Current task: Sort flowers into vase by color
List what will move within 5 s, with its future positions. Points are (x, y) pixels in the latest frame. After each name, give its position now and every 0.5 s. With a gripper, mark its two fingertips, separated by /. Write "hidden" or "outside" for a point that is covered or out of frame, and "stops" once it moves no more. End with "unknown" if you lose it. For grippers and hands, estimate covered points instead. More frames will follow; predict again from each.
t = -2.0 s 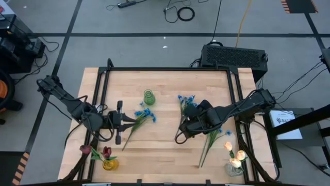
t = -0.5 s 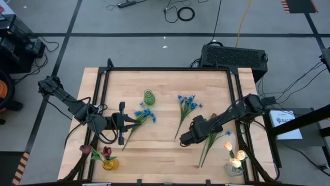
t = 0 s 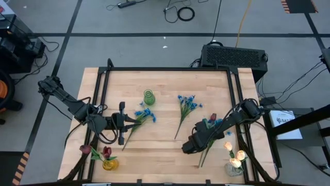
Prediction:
dark red tulip: (208, 136) (208, 136) (208, 136) (207, 136) (207, 135) (203, 134) (198, 132) (187, 129) (170, 124) (157, 120) (141, 117)
blue flower sprig: (213, 135) (213, 135) (213, 135) (213, 135) (213, 135) (209, 131) (205, 128) stops
robot's left gripper: (142, 122)/(142, 124) (142, 122)/(142, 124) (142, 122)/(142, 124) (142, 122)/(142, 124) (142, 122)/(142, 124) (142, 122)/(142, 124) (141, 123)/(141, 125) (141, 123)/(141, 125) (139, 127)/(138, 129) (127, 128)/(126, 130) (127, 125)/(127, 126)
robot's right gripper: (206, 136)/(212, 134) (206, 137)/(210, 135) (205, 140)/(208, 139) (203, 138)/(205, 138) (203, 140)/(209, 139) (201, 141)/(203, 141) (202, 139)/(202, 139) (194, 137)/(194, 137) (178, 131)/(178, 131) (181, 124)/(181, 124) (156, 122)/(156, 122)

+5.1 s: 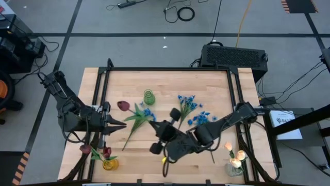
dark red tulip: (138, 116) (125, 117) (115, 127) (115, 129) (114, 130) (110, 125) (104, 113) (103, 121) (103, 129) (103, 136) (103, 144)
robot's left gripper: (127, 124)/(127, 126) (128, 120)/(128, 123) (127, 124)/(126, 135) (130, 126)/(129, 136) (129, 131)/(129, 134) (123, 128)/(123, 129) (110, 122)/(110, 122) (105, 136)/(105, 137) (106, 143)/(106, 144) (106, 147)/(106, 148) (106, 150)/(105, 150)
robot's right gripper: (151, 121)/(151, 121) (138, 122)/(138, 122) (132, 131)/(132, 131) (131, 132)/(131, 132) (131, 132)/(131, 132) (134, 138)/(136, 133) (137, 147)/(140, 135) stops

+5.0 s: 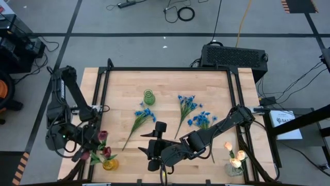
dark red tulip: (103, 144) (103, 147) (104, 150) (104, 152) stops
robot's left gripper: (106, 150)/(105, 150) (104, 152)/(103, 153) (105, 148)/(103, 151) (100, 150)/(96, 155) (99, 136)/(95, 141) (111, 108)/(111, 114) (119, 106)/(121, 112) (133, 103)/(135, 108) (136, 105)/(138, 110) (138, 116)/(141, 120) (136, 121)/(140, 127)
robot's right gripper: (139, 146)/(141, 135) (139, 146)/(141, 135) (139, 146)/(141, 135) (139, 146)/(141, 135) (139, 146)/(141, 135) (158, 134)/(160, 124) (169, 115)/(171, 107) (162, 105)/(165, 96) (167, 110)/(170, 103) (164, 118)/(166, 111) (161, 119)/(163, 111)

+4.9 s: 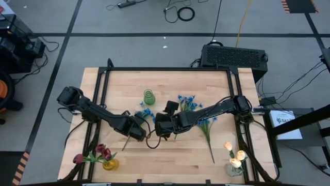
blue flower sprig: (140, 121) (140, 121) (140, 121) (140, 122) (141, 124) (146, 125) (141, 102) (141, 78) (140, 71) (138, 74) (138, 75)
robot's left gripper: (136, 121)/(140, 126) (134, 119)/(141, 127) (131, 119)/(139, 128) (135, 122)/(139, 128) (137, 125)/(138, 126) (141, 128)/(142, 128) (138, 105)/(138, 106) (145, 76)/(146, 77) (145, 73)/(146, 74) (143, 77)/(144, 78) (143, 77)/(144, 78)
robot's right gripper: (161, 118)/(163, 111) (161, 120)/(163, 112) (162, 124)/(164, 116) (162, 124)/(164, 116) (162, 124)/(163, 116) (167, 119)/(169, 111) (166, 114)/(168, 106) (166, 113)/(168, 105) (166, 110)/(168, 102) stops

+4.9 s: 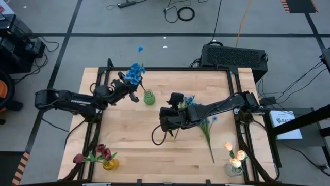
blue flower sprig: (136, 75) (143, 76) (143, 81) (142, 87) (142, 90) (142, 91) stops
robot's left gripper: (142, 77)/(142, 77) (146, 78)/(147, 79) (146, 78)/(149, 82) (145, 81)/(150, 87) (139, 85)/(147, 94) (133, 89)/(141, 99) (123, 84)/(132, 96) (121, 89)/(129, 103) (120, 95)/(127, 110) (120, 98)/(126, 114) (120, 99)/(126, 116)
robot's right gripper: (165, 109)/(167, 101) (165, 108)/(167, 100) (167, 109)/(169, 101) (168, 110)/(170, 102) (168, 110)/(170, 102) (168, 110)/(170, 102) (172, 109)/(175, 102) (171, 116)/(178, 111) (168, 125)/(179, 121) (168, 122)/(180, 120) (178, 119)/(189, 119)

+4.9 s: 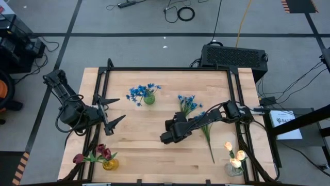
blue flower sprig: (186, 110) (183, 109) (181, 109) (180, 108) (179, 108) (178, 103) (177, 94) (173, 78) (169, 57) (152, 74) (146, 89)
robot's left gripper: (120, 99)/(126, 116) (120, 99)/(126, 116) (120, 99)/(126, 116) (120, 99)/(126, 116) (120, 100)/(126, 116) (120, 100)/(126, 116) (120, 99)/(125, 115) (120, 100)/(126, 117) (125, 101)/(129, 118) (138, 100)/(141, 116) (143, 104)/(144, 117)
robot's right gripper: (177, 120)/(188, 119) (180, 118)/(189, 118) (181, 117)/(184, 116) (181, 117)/(183, 117) (179, 117)/(182, 117) (180, 116)/(180, 116) (179, 107)/(179, 107) (185, 89)/(185, 88) (177, 72)/(177, 72) (152, 81)/(152, 81) (147, 101)/(147, 101)

